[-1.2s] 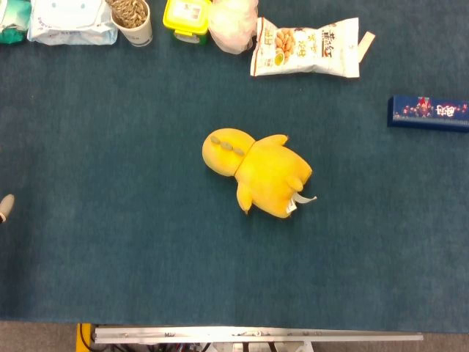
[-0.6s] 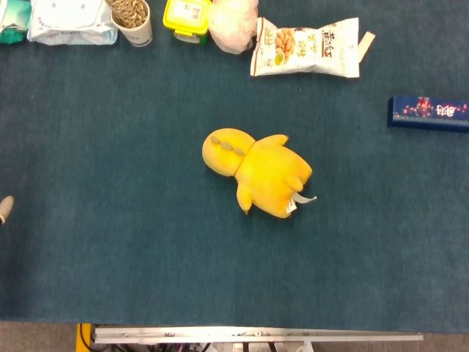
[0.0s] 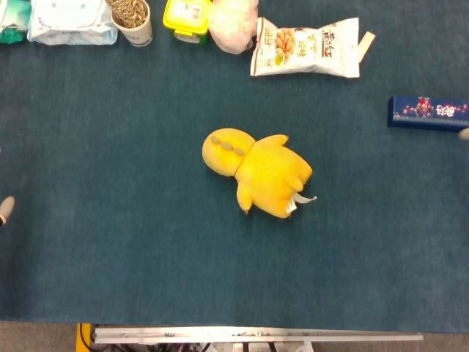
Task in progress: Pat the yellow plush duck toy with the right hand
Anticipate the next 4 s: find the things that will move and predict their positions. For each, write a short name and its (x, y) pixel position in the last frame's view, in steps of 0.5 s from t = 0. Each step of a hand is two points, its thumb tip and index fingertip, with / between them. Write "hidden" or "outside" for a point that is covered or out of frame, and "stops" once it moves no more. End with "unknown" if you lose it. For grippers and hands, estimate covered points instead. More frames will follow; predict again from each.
right robot hand: (468, 175)/(460, 135) (385, 194)/(358, 149) (322, 214)/(290, 153) (287, 226)/(252, 163) (275, 227)/(237, 170) (272, 225)/(233, 168) (271, 228)/(231, 170) (280, 226)/(244, 166) (348, 191)/(319, 126)

